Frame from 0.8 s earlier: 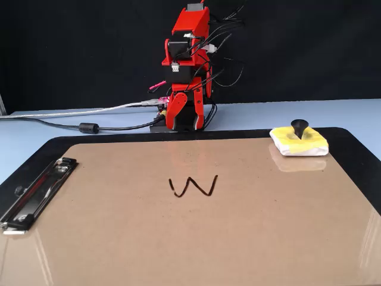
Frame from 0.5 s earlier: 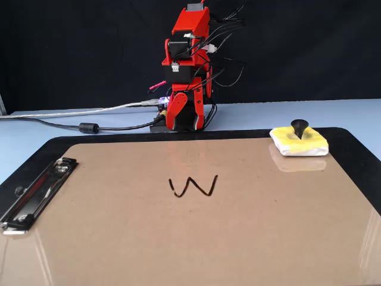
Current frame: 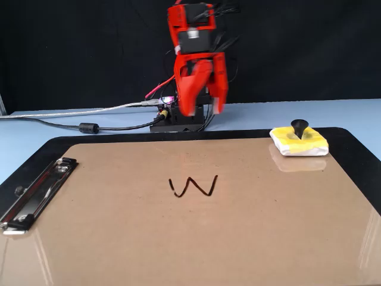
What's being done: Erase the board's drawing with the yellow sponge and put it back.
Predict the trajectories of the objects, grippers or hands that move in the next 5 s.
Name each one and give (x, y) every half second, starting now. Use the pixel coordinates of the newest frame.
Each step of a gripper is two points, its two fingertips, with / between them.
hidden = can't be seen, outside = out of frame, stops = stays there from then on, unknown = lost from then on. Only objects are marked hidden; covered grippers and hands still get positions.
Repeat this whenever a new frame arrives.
yellow sponge with black knob: (299, 141) (299, 141) (299, 142) (298, 143) (268, 94) (210, 139) (168, 173) (160, 191) (172, 189) (187, 172) (202, 187)
red robot gripper: (187, 115)/(217, 113) (287, 114)/(306, 101) (298, 142)/(314, 129) (308, 144)/(315, 136) (276, 92)/(287, 87) (208, 140)/(218, 138) (157, 174)/(168, 174) (147, 190)/(158, 191) (161, 189)/(173, 190) (180, 171)/(191, 171) (198, 187)/(209, 187)

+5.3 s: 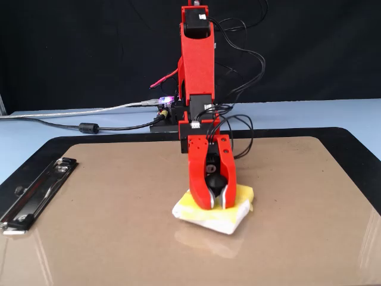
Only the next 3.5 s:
yellow sponge with black knob: (214, 207) (241, 169) (269, 131) (296, 130) (306, 142) stops
red robot gripper: (212, 208)/(223, 208) (242, 172)/(254, 169) (273, 135)/(285, 130) (306, 135)/(316, 129) (315, 142)/(330, 132) (275, 135)/(295, 125) (214, 127)/(237, 123) (177, 122)/(202, 122)

